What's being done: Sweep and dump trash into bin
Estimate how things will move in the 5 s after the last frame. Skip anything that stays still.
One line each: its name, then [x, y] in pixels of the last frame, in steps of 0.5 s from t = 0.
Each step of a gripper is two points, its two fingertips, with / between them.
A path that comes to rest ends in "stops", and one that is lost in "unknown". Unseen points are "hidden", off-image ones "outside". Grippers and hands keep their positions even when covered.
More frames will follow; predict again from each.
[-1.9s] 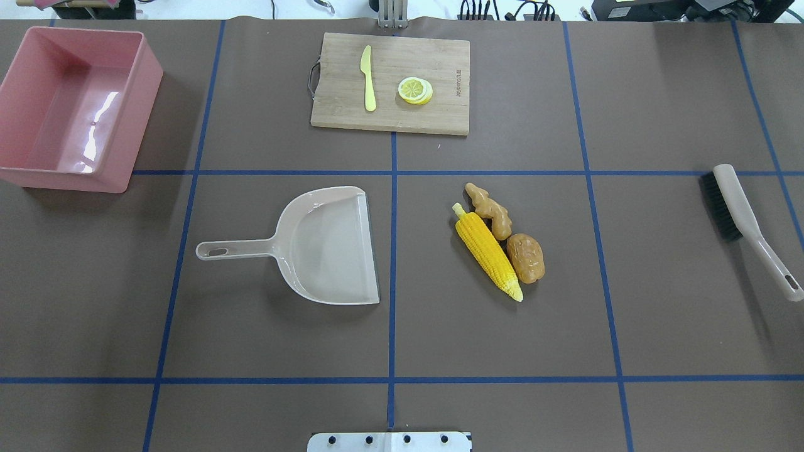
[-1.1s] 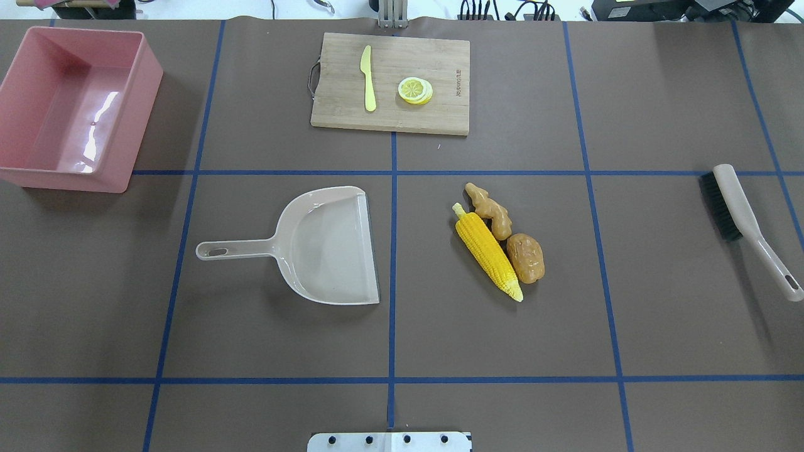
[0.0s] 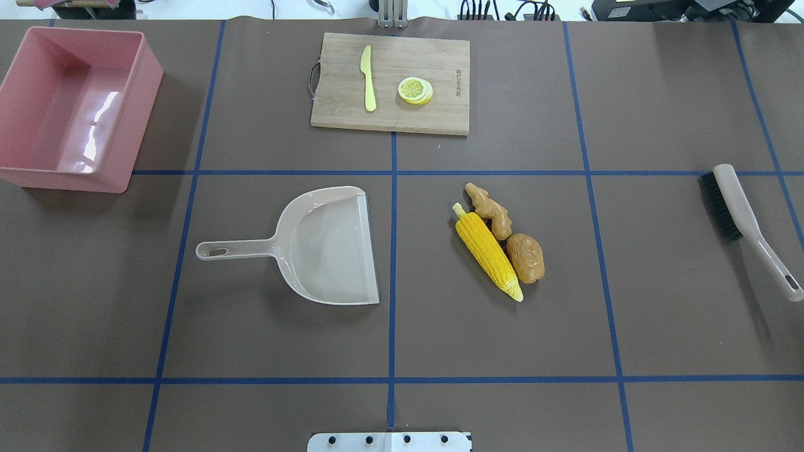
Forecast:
white hand brush with black bristles: [745, 223] [745, 223] [745, 223] [745, 223] [745, 223] [747, 222] [739, 194] [738, 165] [752, 158] [758, 150] [697, 161]
robot's left gripper: outside outside outside outside outside outside [19, 127]/[63, 150] [120, 152]/[156, 188] [193, 179]/[214, 226] [219, 192]/[227, 241] [239, 226]/[242, 274]
robot's right gripper: outside outside [772, 247]/outside [760, 276]/outside [753, 291]/[801, 285] [762, 292]/[779, 290] [752, 274]/[766, 272] [745, 236]/[760, 234] [760, 235]/[775, 234] [750, 223]/[765, 222] [699, 228]/[711, 228]

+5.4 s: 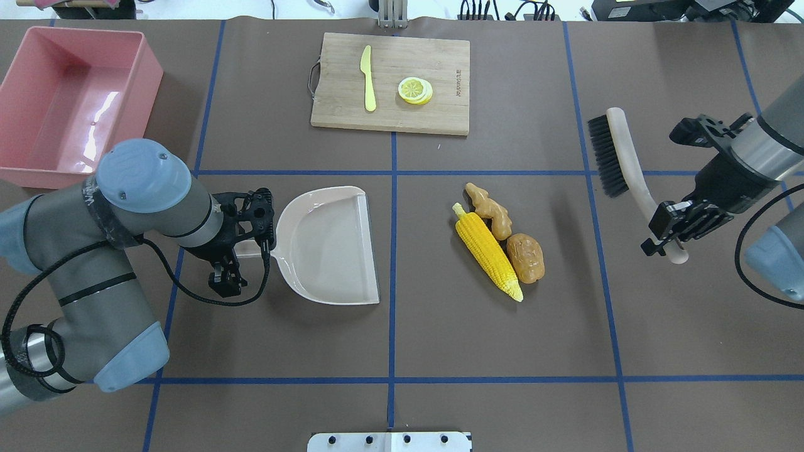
white hand brush with black bristles: [631, 176] [616, 190] [602, 203] [586, 219] [566, 237] [560, 254] [566, 267] [556, 274] [534, 274] [508, 271] [478, 271]
white dustpan: [312, 246] [312, 246] [312, 246] [316, 247] [330, 249] [353, 246] [380, 236] [398, 231] [404, 237] stops
yellow corn cob: [487, 252] [487, 252] [487, 252] [487, 253] [484, 254] [482, 255] [482, 255] [478, 256] [466, 262] [445, 271] [429, 270]
ginger root: [490, 210] [490, 210] [490, 210] [490, 210] [490, 210] [490, 210] [490, 210] [490, 210] [486, 209] [475, 204] [472, 202]
brown potato: [525, 257] [525, 257] [525, 257] [524, 258] [518, 262] [515, 265] [515, 265] [510, 266] [497, 265] [466, 250] [436, 238]
robot's left gripper: [242, 238]/[243, 285] [246, 240]/[247, 286] [245, 243]/[247, 285] [248, 259]/[249, 274] [258, 270]/[258, 270] [289, 258]/[289, 258] [319, 246]/[319, 246] [336, 240]/[336, 240] [339, 248]/[339, 248] stops
robot's right gripper: [646, 253]/[657, 253] [599, 269]/[610, 269] [602, 280]/[613, 281] [581, 297]/[591, 298] [563, 314]/[572, 315] [568, 327]/[577, 327] [578, 344]/[587, 344] [569, 349]/[578, 349] [543, 349]/[552, 350] [515, 345]/[525, 346] [481, 348]/[491, 349]

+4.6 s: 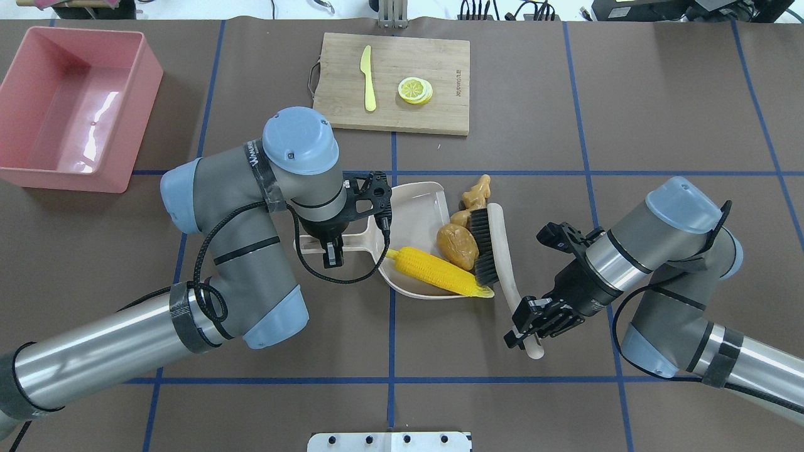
white hand brush with black bristles: [501, 270] [471, 272] [483, 259] [520, 239] [556, 219] [551, 212] [524, 206] [508, 210] [489, 213] [474, 222] [459, 232]
yellow corn cob: [440, 272] [426, 269] [421, 268] [420, 269] [420, 270] stops
ginger root: [472, 202] [472, 202] [472, 202] [471, 203] [470, 203] [470, 203] [468, 204] [468, 206] [455, 206] [441, 208] [433, 210]
brown potato: [457, 246] [430, 235] [418, 231] [414, 230] [411, 230] [410, 230] [407, 231] stops
robot's right gripper: [507, 345]/[517, 346] [470, 349]/[481, 350] [452, 339]/[463, 341] [507, 299]/[518, 303] [566, 288]/[574, 290] [562, 282]/[570, 282] [531, 271]/[540, 272] [518, 280]/[526, 280] [496, 280]/[506, 281] [476, 295]/[487, 296] [458, 306]/[469, 307]

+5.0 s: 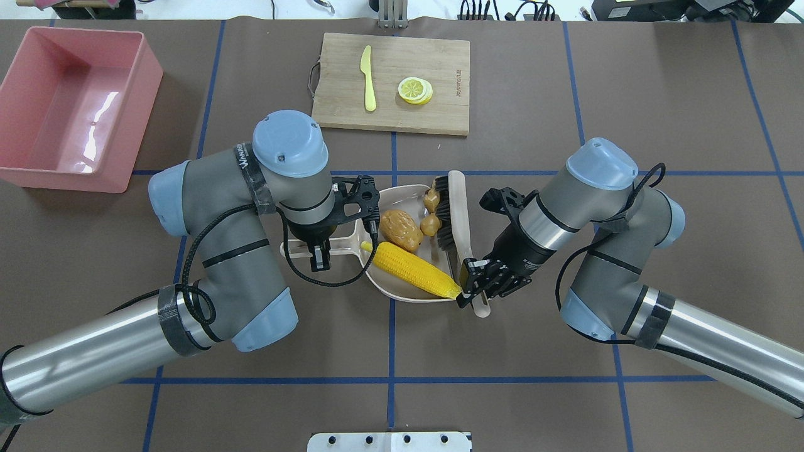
white hand brush with black bristles: [459, 232] [448, 239] [451, 237] [473, 227] [492, 200] [484, 183] [471, 189] [459, 204] [450, 220] [441, 236] [446, 222]
brown potato: [401, 230] [391, 226] [390, 226] [388, 226] [388, 226] [388, 224] [387, 223] [387, 223] [387, 223] [391, 217] [389, 212]
robot's right gripper: [457, 306]/[468, 307] [441, 316]/[453, 316] [440, 313]/[452, 314] [463, 301]/[475, 303] [483, 273]/[494, 276] [486, 250]/[496, 251] [472, 259]/[482, 259] [462, 272]/[472, 272] [445, 293]/[456, 294] [430, 309]/[442, 310] [432, 297]/[444, 299]

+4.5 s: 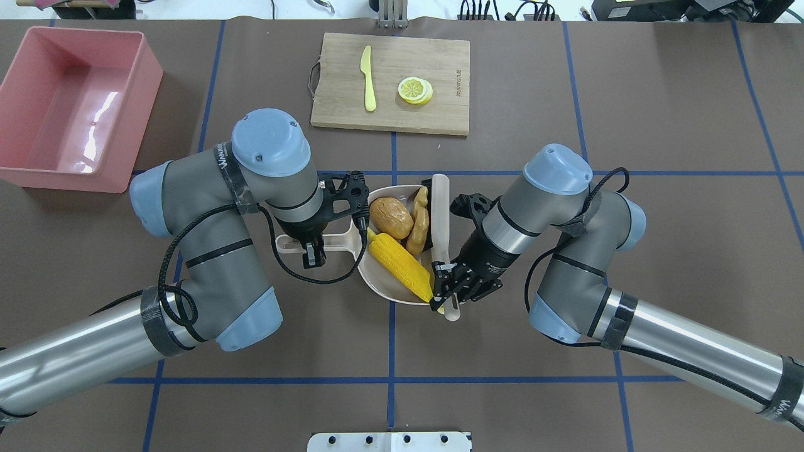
white hand brush with black bristles: [441, 236] [446, 223] [450, 209] [464, 195] [485, 181] [507, 167] [558, 152] [622, 166] [672, 149] [700, 161] [706, 213]
white dustpan: [386, 245] [384, 239] [383, 233] [382, 223] [383, 212] [383, 200] [380, 163] [315, 90] [192, 16] [72, 7] [20, 23]
yellow corn cob: [402, 267] [404, 260] [405, 252] [407, 242] [410, 231] [413, 220] [412, 186] [349, 106] [224, 23] [93, 9] [27, 10]
ginger root: [420, 220] [420, 214] [421, 207] [422, 197] [424, 184] [427, 170] [419, 132] [339, 58] [230, 1] hidden hidden
brown potato: [391, 217] [389, 212] [387, 207] [386, 199] [387, 187] [388, 176] [379, 142] [302, 77] [168, 8] [57, 3] hidden
robot's left gripper: [322, 252]/[322, 252] [322, 248]/[322, 249] [318, 242]/[318, 242] [315, 237]/[315, 237] [315, 234]/[315, 234] [320, 228]/[320, 228] [320, 202]/[320, 203] [259, 146]/[259, 146] [148, 90]/[148, 90] [12, 87]/[12, 87] outside
robot's right gripper: [431, 309]/[442, 310] [432, 298]/[444, 300] [438, 282]/[450, 284] [446, 271]/[458, 274] [456, 260]/[469, 263] [487, 241]/[500, 245] [538, 223]/[549, 228] [603, 239]/[614, 245] [654, 221]/[664, 225] [692, 224]/[702, 227] [705, 279]/[716, 283]

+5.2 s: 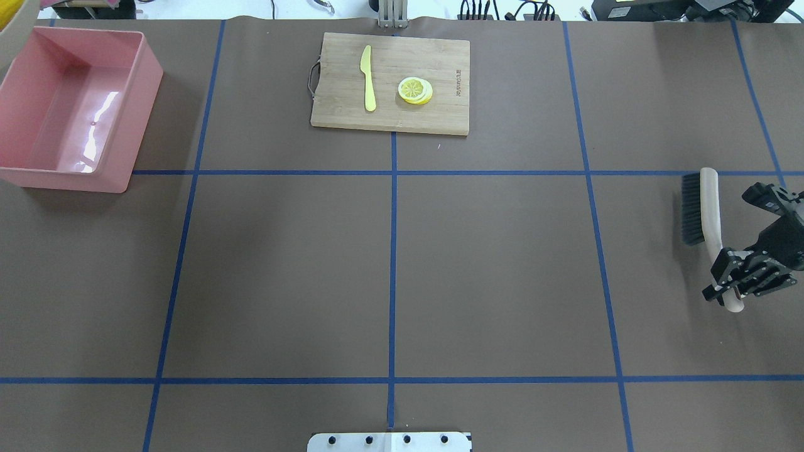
white hand brush with black bristles: [708, 230] [698, 248] [689, 264] stops
white dustpan: [2, 28] [6, 59] [11, 91] [20, 120] [29, 125] [34, 129] [36, 130] [26, 108] [15, 83] hidden [33, 3]
yellow corn cob: [5, 10] [16, 38] [26, 67] [35, 98] [44, 101] [52, 99] [79, 114] hidden hidden hidden hidden
ginger root: hidden hidden hidden hidden [16, 94] [58, 82] [88, 74] stops
robot's right gripper: [703, 298]/[714, 302] [691, 332]/[705, 334] [691, 338]/[705, 339] [692, 340]/[706, 341] [691, 339]/[710, 341] [680, 333]/[728, 337] [683, 327]/[732, 332] [701, 293]/[750, 301] [791, 227]/outside outside outside

